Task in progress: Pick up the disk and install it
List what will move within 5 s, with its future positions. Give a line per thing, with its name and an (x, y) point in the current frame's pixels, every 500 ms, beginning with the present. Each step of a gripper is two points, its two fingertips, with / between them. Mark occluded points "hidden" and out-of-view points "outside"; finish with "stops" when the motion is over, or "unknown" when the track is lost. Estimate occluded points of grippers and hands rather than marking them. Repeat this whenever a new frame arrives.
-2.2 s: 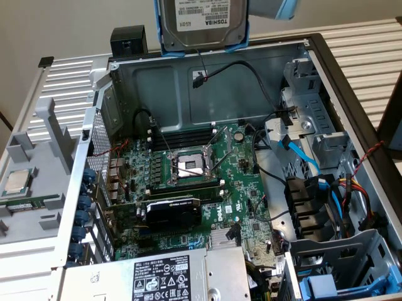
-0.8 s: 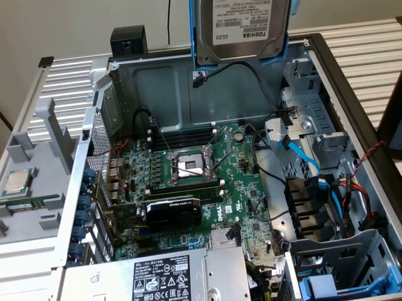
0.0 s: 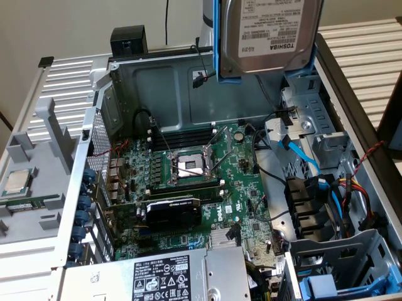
hard disk in blue caddy: (271, 0) (283, 4) (295, 9) (309, 15) (323, 21) (336, 28) (345, 33) (356, 38) (368, 46) (379, 55) (382, 73)
black robot gripper: outside outside outside outside outside outside outside (345, 10)/(340, 1) (353, 17)/(347, 7) (364, 29)/(357, 18) (372, 52)/(364, 40)

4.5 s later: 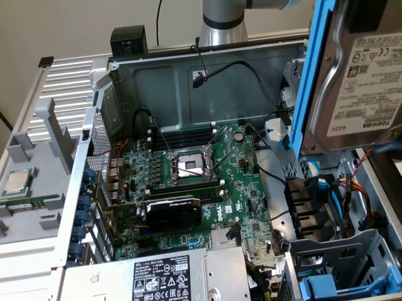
hard disk in blue caddy: (379, 55) (382, 73) (383, 91) (383, 106) (380, 119) (379, 129) (379, 140) (381, 152) (381, 159) (380, 163) (379, 166)
black robot gripper: (364, 29)/(357, 18) (372, 52)/(364, 40) (378, 74)/(370, 61) (380, 94)/(371, 81) (379, 110)/(371, 96) (378, 122)/(370, 108) (379, 135)/(371, 121) (382, 147)/(374, 133) (382, 155)/(374, 141) (380, 160)/(372, 146) (379, 164)/(371, 150)

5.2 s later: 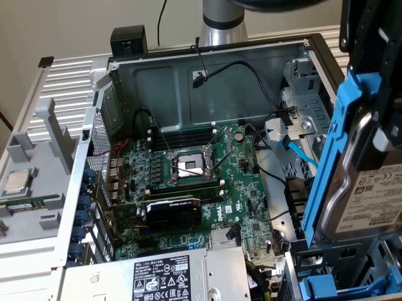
hard disk in blue caddy: (378, 167) (377, 168) (376, 168) (374, 168) (373, 167) (372, 166) (371, 165) (370, 166) (369, 168) (369, 171) (369, 174)
black robot gripper: (378, 166)/(370, 151) (377, 166)/(369, 152) (376, 167)/(367, 152) (374, 167)/(366, 153) (373, 167)/(365, 152) (372, 165)/(364, 151) (371, 164)/(363, 150) (370, 166)/(362, 151) (369, 167)/(360, 152) (368, 170)/(360, 155) (369, 173)/(361, 159)

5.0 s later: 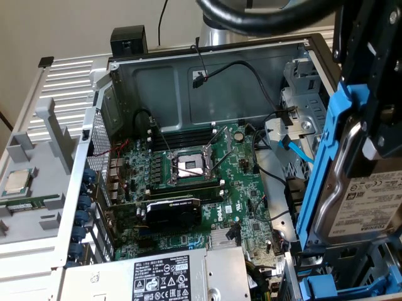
hard disk in blue caddy: (369, 174) (368, 178) (366, 183) (365, 186) (365, 187) (365, 187) (365, 187) (364, 188) (364, 189) stops
black robot gripper: (369, 173)/(361, 159) (367, 178)/(359, 163) (365, 182)/(357, 168) (364, 187)/(356, 172) (364, 188)/(356, 173) (364, 188)/(356, 174) (364, 189)/(356, 174) (363, 190)/(355, 175) (363, 190)/(355, 176) stops

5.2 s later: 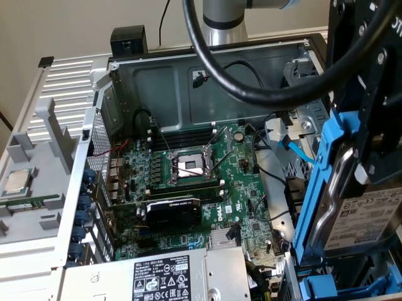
hard disk in blue caddy: (362, 192) (362, 194) (361, 196) (360, 198) (358, 200) (358, 202) (356, 203) (355, 203) stops
black robot gripper: (362, 193)/(354, 179) (361, 195)/(353, 181) (360, 197)/(352, 183) (359, 200)/(351, 186) (358, 203)/(350, 188) (357, 204)/(349, 190) (355, 206)/(347, 191) (354, 206)/(345, 192) stops

